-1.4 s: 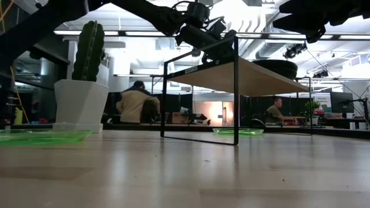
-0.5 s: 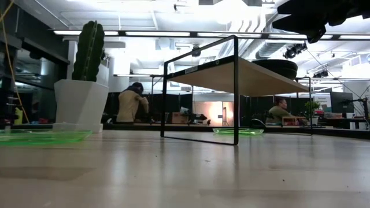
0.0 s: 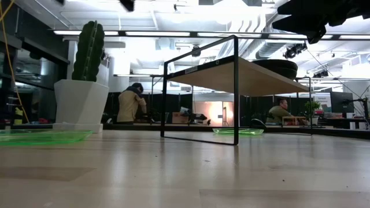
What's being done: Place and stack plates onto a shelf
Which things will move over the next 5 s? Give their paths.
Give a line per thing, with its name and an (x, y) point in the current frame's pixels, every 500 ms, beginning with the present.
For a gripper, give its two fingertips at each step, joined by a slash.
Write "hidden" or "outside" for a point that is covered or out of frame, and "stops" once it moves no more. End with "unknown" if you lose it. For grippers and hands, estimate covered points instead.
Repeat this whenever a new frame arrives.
robot's left gripper: outside outside (133, 15)/(128, 10) (133, 23)/(128, 19) stops
robot's right gripper: (278, 12)/(274, 25) (276, 12)/(273, 25) (276, 12)/(273, 25) outside/(287, 16) outside outside outside outside outside outside outside

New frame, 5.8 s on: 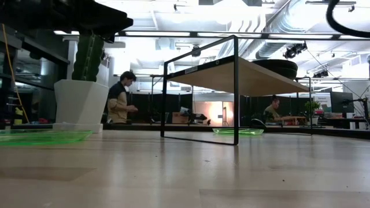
translucent green plate: hidden (355, 157) (353, 155) (350, 154) (347, 153) (342, 155) (345, 131) (317, 16) hidden (227, 49) (222, 63)
robot's right gripper: outside outside (369, 106)/(369, 106) (368, 117)/outside (364, 132)/outside (365, 155)/(366, 156) outside (339, 32)/(339, 32) outside (246, 42)/(246, 42) (241, 59)/(241, 59)

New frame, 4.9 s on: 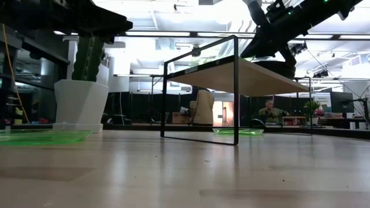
translucent green plate: (223, 62) (220, 64) (217, 65) stops
robot's right gripper: (242, 57)/(242, 57) (241, 59)/(242, 60) (237, 35)/(241, 43) (314, 32)/(313, 47) (302, 111)/(308, 116) (286, 124)/(287, 124) (280, 126)/(280, 126) (279, 129)/(279, 129) (282, 132)/(282, 132) (265, 135)/(265, 135) (265, 130)/(265, 130)

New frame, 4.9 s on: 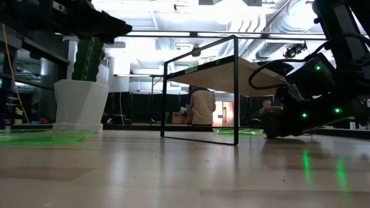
translucent green plate: (216, 65) (211, 65) (206, 66) (200, 67) (197, 69) stops
translucent green plate: (238, 132) (238, 132) (238, 132) (238, 131) (242, 125) (244, 121) (246, 120) (255, 125) (267, 133) (279, 142) (285, 120)
wooden shelf with black metal frame: (236, 87) (231, 87) (226, 87) (222, 87) stops
stack of dark plates: (269, 72) (264, 72) (258, 71) (253, 71) stops
robot's right gripper: (267, 131)/(267, 131) (255, 127)/(255, 127) (249, 126)/(249, 126) (245, 127)/(245, 127) (246, 130)/(246, 130) (251, 135)/(251, 135) (251, 135)/(251, 135) (292, 145)/(292, 145) (289, 108)/(289, 108) (322, 119)/(325, 121) (301, 130)/(310, 140)

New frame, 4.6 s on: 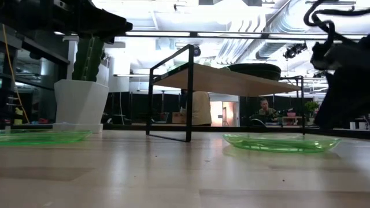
translucent green plate: (281, 143) (286, 114) (291, 86) (282, 53) (230, 18) (220, 36) (210, 55) (202, 63) (198, 68) stops
robot's left gripper: (133, 27)/(127, 24) (133, 26)/(128, 23) (133, 26)/(128, 23) (133, 26)/(128, 23) (133, 25)/(128, 22) (133, 25)/(128, 22) (133, 25)/(128, 22) (133, 25)/(128, 22) (132, 31)/(126, 28) (133, 27)/(128, 23) (96, 68)/(88, 61)
robot's right gripper: (315, 121)/(321, 126) (299, 132)/(309, 142) (303, 134)/(303, 134) (295, 53)/(295, 53) (251, 18)/(251, 18) (236, 49)/(236, 49) (231, 57)/(231, 57) (222, 49)/(227, 57) (229, 20)/(232, 29) (233, 6)/(235, 16) (233, 6)/(235, 16)

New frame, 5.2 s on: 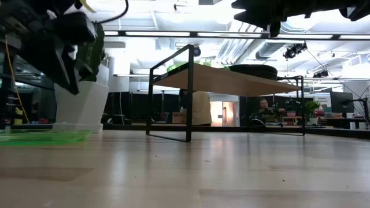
translucent green plate: (39, 137) (39, 137) (39, 137) (40, 137) (41, 137) (62, 109) (97, 62) (129, 16) (153, 14) (178, 19) (202, 51)
robot's left gripper: (77, 93)/(68, 87) (36, 92)/(17, 87) (25, 131)/(8, 138) (39, 125)/(24, 132) (37, 127)/(25, 134) (26, 139)/(23, 141) (48, 85)/(48, 85) (110, 12)/(110, 12) (126, 9)/(126, 9) (169, 6)/(169, 6) (186, 48)/(186, 48)

